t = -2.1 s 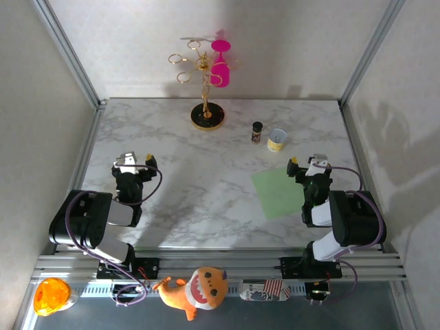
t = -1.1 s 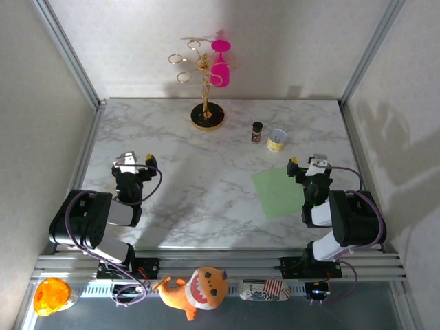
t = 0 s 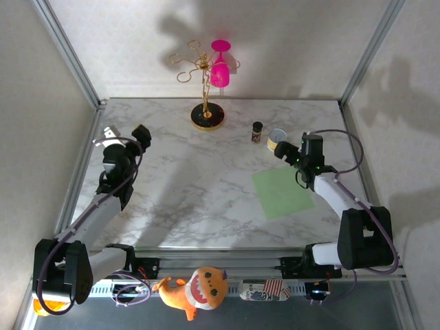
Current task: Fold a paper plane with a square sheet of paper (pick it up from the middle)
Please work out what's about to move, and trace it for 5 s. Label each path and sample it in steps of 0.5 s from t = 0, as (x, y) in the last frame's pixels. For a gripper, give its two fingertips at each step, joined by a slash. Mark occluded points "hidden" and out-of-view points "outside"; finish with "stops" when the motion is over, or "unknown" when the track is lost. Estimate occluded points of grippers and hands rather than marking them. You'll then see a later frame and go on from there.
green square paper: (282, 192) (281, 192) (253, 192) (226, 186) (221, 185) (218, 187) (209, 192) (208, 193) (208, 193) (209, 192) (215, 189)
robot's left gripper: (121, 139)/(140, 126) (149, 152)/(164, 139) (154, 159)/(170, 146) (157, 168)/(173, 154) (200, 178)/(221, 170) (215, 184)/(237, 182) (203, 192)/(226, 195) (198, 188)/(221, 189) (199, 189)/(220, 190) (200, 189)/(219, 189) (213, 182)/(220, 181)
robot's right gripper: (281, 148)/(301, 158) (270, 178)/(287, 190) (245, 177)/(259, 193) (214, 163)/(226, 180) (261, 159)/(279, 173) (270, 158)/(289, 171) stops

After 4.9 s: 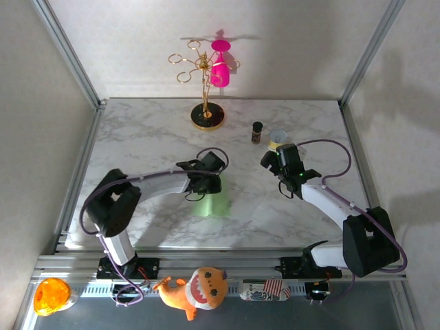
green square paper: (211, 191) (228, 180) (223, 188) stops
robot's left gripper: (209, 187)/(217, 186) (224, 176)/(229, 175) (216, 185)/(220, 184) (214, 186)/(218, 185) (209, 186)/(218, 184) (207, 188)/(217, 185) stops
robot's right gripper: (269, 159)/(288, 172) (253, 157)/(269, 164) (236, 180)/(240, 182) (226, 185)/(227, 185) (227, 186)/(227, 186) (227, 186)/(228, 186) (226, 177)/(231, 178) (234, 172)/(239, 173) (233, 176)/(238, 177) (228, 181)/(232, 182) (227, 185)/(229, 186)

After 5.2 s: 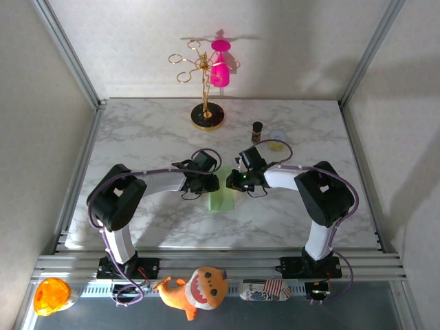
robot's left gripper: (206, 189)/(215, 187) (206, 187)/(215, 185) (217, 178)/(221, 177) (223, 181)/(224, 181) (220, 184)/(220, 184) (205, 184)/(206, 183) (209, 182)/(210, 181) (215, 190)/(216, 190) (206, 192)/(207, 192) (211, 187)/(211, 186) (200, 186)/(201, 186)

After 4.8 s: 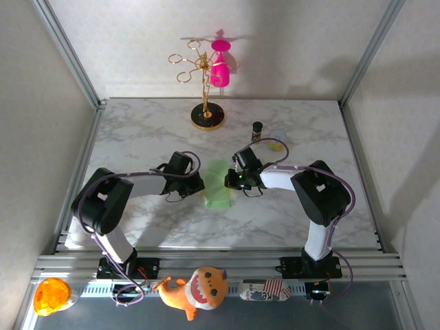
robot's left gripper: (202, 187)/(203, 187) (214, 189)/(215, 188) (208, 197)/(209, 196) (208, 190)/(208, 190) (209, 200)/(210, 200) (199, 203)/(199, 203) (212, 175)/(213, 175) (208, 174)/(208, 174) (207, 162)/(208, 161) (211, 170)/(211, 170) (200, 160)/(200, 160)

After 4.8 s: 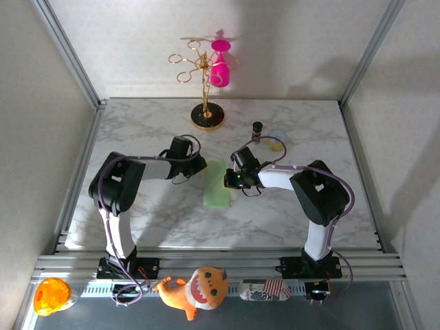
green square paper: (217, 184) (217, 184) (217, 185) (217, 184) (226, 183) (226, 182) stops
robot's left gripper: (204, 165)/(205, 165) (210, 161)/(211, 161) (209, 164)/(209, 163) (198, 154)/(200, 153) (209, 181)/(210, 180) (219, 186)/(219, 186) (216, 190)/(216, 190) (218, 179)/(220, 178) (219, 172)/(221, 170) (216, 173)/(218, 171) (216, 173)/(218, 172)
robot's right gripper: (229, 186)/(229, 186) (229, 186)/(230, 186) (229, 186)/(229, 186) (229, 186)/(229, 186) (235, 176)/(237, 177) (228, 177)/(229, 177) (224, 173)/(225, 174) (227, 165)/(232, 166) (239, 176)/(246, 180) (235, 187)/(242, 193) (231, 194)/(237, 199)

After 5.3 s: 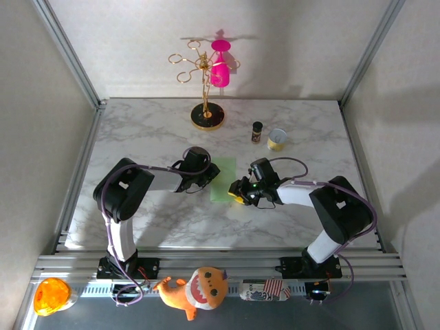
robot's right gripper: (229, 193)/(234, 198) (232, 195)/(234, 196) (238, 199)/(239, 200) (237, 196)/(237, 196) (229, 187)/(229, 187) (222, 186)/(223, 186) stops

